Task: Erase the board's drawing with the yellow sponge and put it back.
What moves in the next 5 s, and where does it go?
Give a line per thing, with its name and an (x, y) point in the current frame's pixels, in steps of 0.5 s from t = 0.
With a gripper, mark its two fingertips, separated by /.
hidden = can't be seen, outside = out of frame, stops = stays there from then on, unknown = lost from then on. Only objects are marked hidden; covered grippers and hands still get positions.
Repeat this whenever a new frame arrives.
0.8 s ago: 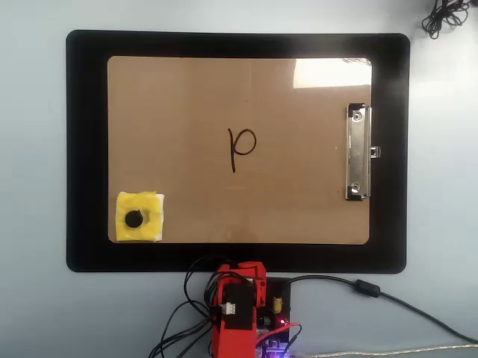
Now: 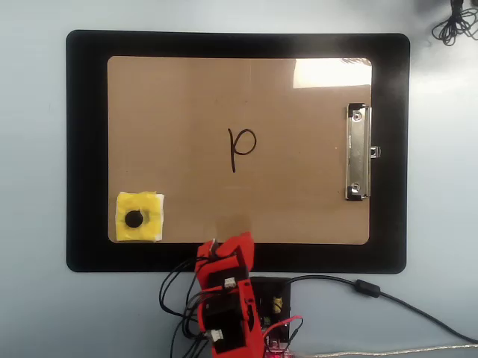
yellow sponge with black knob: (140, 217) (139, 217) (138, 217) (137, 216) (180, 188) (222, 160) (248, 161) (247, 185) (244, 179) (242, 174) (230, 138)
red gripper: (214, 240)/(223, 243) (184, 234)/(195, 230) (153, 228)/(168, 218) (122, 222)/(140, 205) (166, 188)/(186, 177) (210, 153)/(232, 149) (236, 150)/(259, 151) (236, 175)/(258, 176) (234, 169)/(256, 170) (232, 163)/(253, 163) (218, 127)/(240, 126)

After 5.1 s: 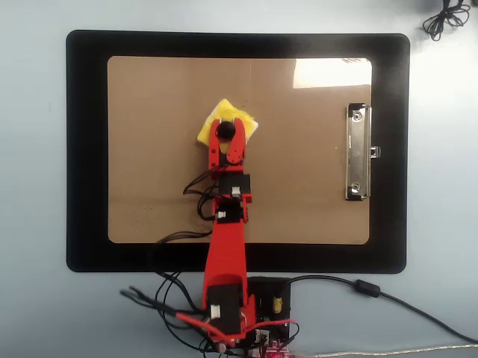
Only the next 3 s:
yellow sponge with black knob: (228, 131) (191, 161) (154, 191) (126, 211) (127, 192) stops
red gripper: (216, 120)/(238, 119) (177, 153)/(199, 147) (138, 185)/(160, 175) (108, 207)/(127, 192) (101, 213)/(128, 195) (222, 266)/(232, 265) (231, 270)/(240, 270)

